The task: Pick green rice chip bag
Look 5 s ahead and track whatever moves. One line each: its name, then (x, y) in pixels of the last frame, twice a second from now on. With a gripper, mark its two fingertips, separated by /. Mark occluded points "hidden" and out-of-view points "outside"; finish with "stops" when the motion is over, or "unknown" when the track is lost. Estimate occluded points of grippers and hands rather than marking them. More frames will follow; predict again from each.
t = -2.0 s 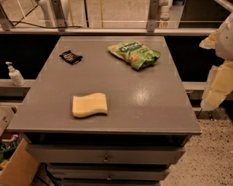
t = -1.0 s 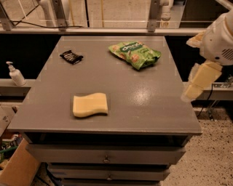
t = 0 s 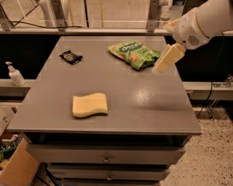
green rice chip bag: (135, 54) (135, 54) (135, 54) (135, 54) (135, 54) (135, 54) (135, 54) (133, 52) (135, 50) (138, 48) (140, 48)
robot gripper with taped fingers: (155, 72)/(164, 27) (153, 70)/(162, 27) (151, 69)/(159, 26) (149, 67)/(158, 27) (149, 66)/(159, 28) (147, 67)/(157, 34) (146, 68)/(155, 39) (147, 61)/(152, 46) (149, 57)/(153, 48) (151, 54)/(154, 48) (152, 50)/(154, 44)

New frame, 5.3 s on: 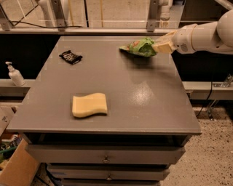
green rice chip bag: (141, 48) (145, 43) (146, 38) (150, 44) (150, 55) (149, 64) stops
robot gripper with taped fingers: (153, 47)/(154, 42) (156, 39)/(158, 35) (159, 32)/(161, 28) (160, 26)/(161, 22) (157, 23)/(158, 19) (152, 22)/(153, 18) (147, 32)/(149, 28) (148, 47)/(150, 37) (149, 61)/(154, 25) (150, 70)/(158, 28) (147, 78)/(157, 36)

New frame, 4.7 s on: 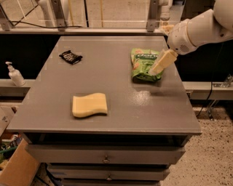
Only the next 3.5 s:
green rice chip bag: (149, 64) (149, 64) (149, 64) (148, 63) (148, 61) (146, 56) (139, 47) (134, 36)
robot gripper with taped fingers: (151, 73)/(160, 29) (145, 79)/(154, 39) (139, 80)/(146, 47) (137, 76)/(141, 54) (138, 71)/(141, 54) (137, 62)/(140, 50) (132, 50)/(134, 39) (128, 38)/(130, 25)

